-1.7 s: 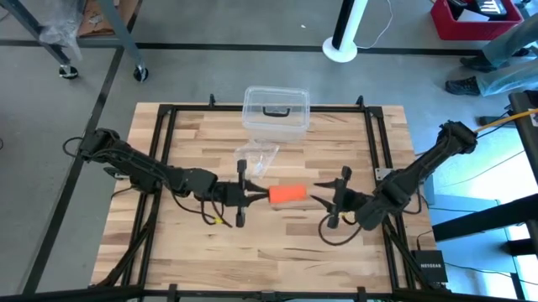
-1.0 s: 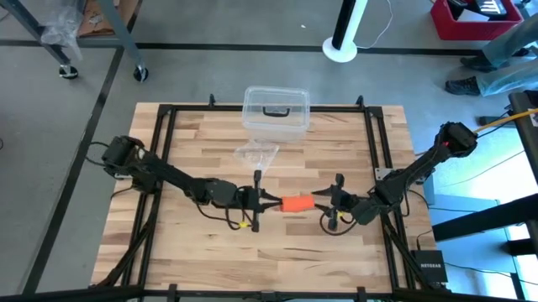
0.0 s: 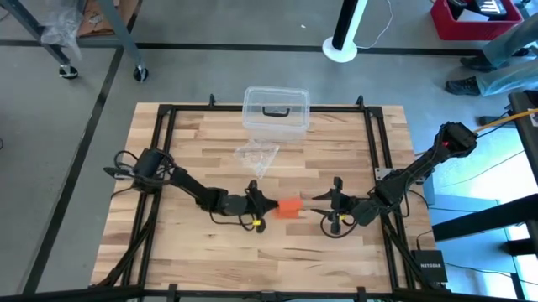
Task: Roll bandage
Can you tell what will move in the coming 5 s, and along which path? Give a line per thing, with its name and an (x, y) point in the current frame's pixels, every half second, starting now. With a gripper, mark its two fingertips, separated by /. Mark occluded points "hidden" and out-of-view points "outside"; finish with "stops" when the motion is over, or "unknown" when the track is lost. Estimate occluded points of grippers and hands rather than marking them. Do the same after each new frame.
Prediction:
orange bandage roll: (290, 208) (287, 204) (284, 199) (282, 197) (282, 197) (288, 200) (291, 205) (291, 208) (292, 212) stops
robot's left gripper: (279, 204)/(279, 205) (274, 198)/(274, 198) (270, 201)/(271, 205) (264, 199)/(265, 206) (275, 193)/(277, 199) (286, 208)/(287, 214) (288, 214)/(289, 221) (279, 203)/(281, 209) (275, 196)/(276, 203) (257, 171)/(260, 177) (259, 168)/(263, 173)
robot's right gripper: (311, 209)/(312, 200) (311, 209)/(312, 199) (300, 203)/(302, 194) (296, 204)/(297, 194) (293, 192)/(295, 183) (293, 199)/(294, 190) (293, 204)/(293, 195) (295, 210)/(294, 201) (299, 210)/(298, 201) stops

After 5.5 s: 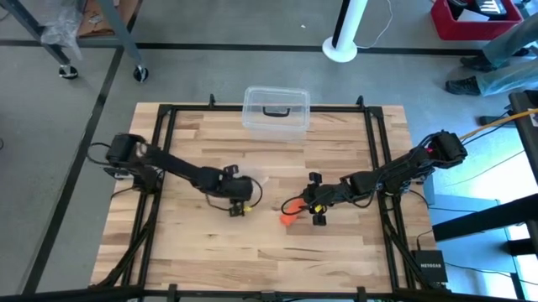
clear plastic bag: (248, 177) (252, 183) (256, 189) (258, 191) (255, 195) (254, 195) (254, 195) (254, 195) (255, 195) (256, 198) (258, 201)
robot's left gripper: (244, 189)/(245, 194) (250, 191)/(253, 200) (251, 197)/(251, 197) (255, 193)/(255, 193) (249, 192)/(249, 193) (249, 204)/(248, 211) (246, 206)/(245, 212) (246, 207)/(246, 207) (245, 201)/(245, 201) stops
robot's right gripper: (299, 207)/(299, 198) (299, 206)/(299, 197) (299, 206)/(299, 197) (293, 202)/(292, 192) (289, 191)/(290, 181) (294, 199)/(294, 190) (293, 199)/(293, 189) (292, 198)/(292, 189) (287, 206)/(286, 196) (276, 208)/(276, 198) (274, 207)/(273, 198)

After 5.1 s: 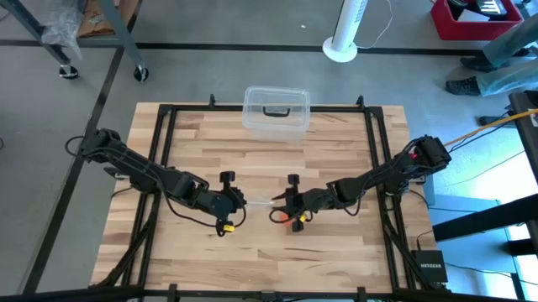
robot's left gripper: (246, 201)/(246, 201) (250, 202)/(250, 203) (273, 201)/(274, 209) (276, 201)/(276, 208) (275, 197)/(275, 204) (276, 197)/(276, 204) (274, 201)/(274, 202) (264, 202)/(264, 203) (272, 199)/(272, 205) (264, 192)/(265, 200) (273, 198)/(273, 207)

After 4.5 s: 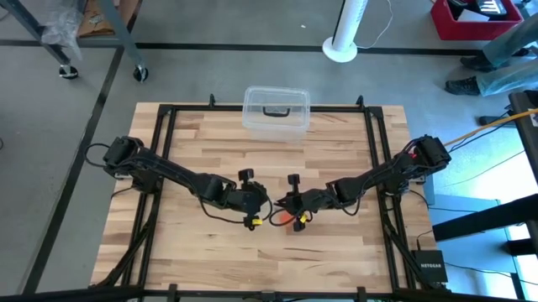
robot's left gripper: (265, 192)/(265, 200) (273, 198)/(273, 207) (274, 197)/(275, 204) (273, 201)/(273, 202) (274, 198)/(274, 204) (274, 200)/(274, 201) (268, 200)/(268, 201) (258, 201)/(258, 202) (245, 198)/(245, 199) (234, 194)/(234, 196) (250, 188)/(250, 198)

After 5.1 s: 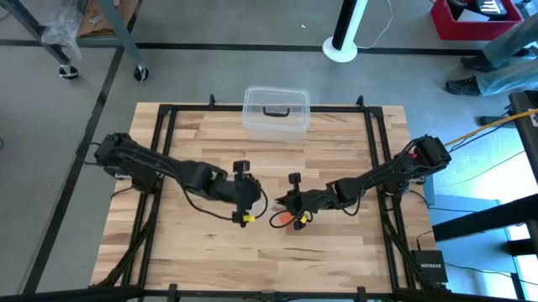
clear plastic bag: (262, 203) (263, 200) (262, 202) (263, 200) (262, 196) (256, 180) (253, 176) (253, 171) stops
robot's left gripper: (258, 185)/(258, 196) (250, 170)/(252, 180) (258, 178)/(258, 188) (259, 178)/(259, 187) (258, 182)/(258, 182) (254, 171)/(254, 171) (247, 165)/(247, 165) (245, 160)/(245, 160) stops
robot's right gripper: (275, 200)/(275, 200) (281, 192)/(281, 192) (276, 189)/(276, 188) (274, 187)/(274, 187) (273, 185)/(273, 185) (277, 183)/(279, 173) (281, 179)/(284, 169) (279, 181)/(282, 170) (273, 184)/(276, 172) (264, 182)/(267, 170) (255, 180)/(256, 168)

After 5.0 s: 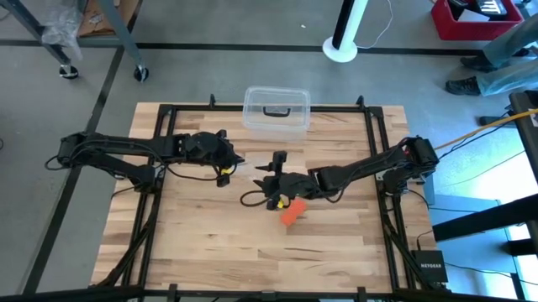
robot's left gripper: (244, 160)/(244, 160) (244, 160)/(244, 160) (250, 162)/(250, 162) (250, 163)/(250, 163) (249, 161)/(249, 161) (245, 151)/(245, 151) (242, 162)/(242, 162) (242, 168)/(242, 168) (248, 169)/(248, 169) (253, 167)/(253, 167) (253, 168)/(253, 168)
robot's right gripper: (255, 180)/(256, 168) (254, 184)/(254, 172) (250, 175)/(250, 164) (255, 174)/(254, 166) (254, 172)/(254, 172) (255, 183)/(255, 182) (256, 187)/(256, 186) (258, 186)/(258, 186) (259, 189)/(259, 189) (254, 196)/(255, 191) (272, 211)/(269, 195)

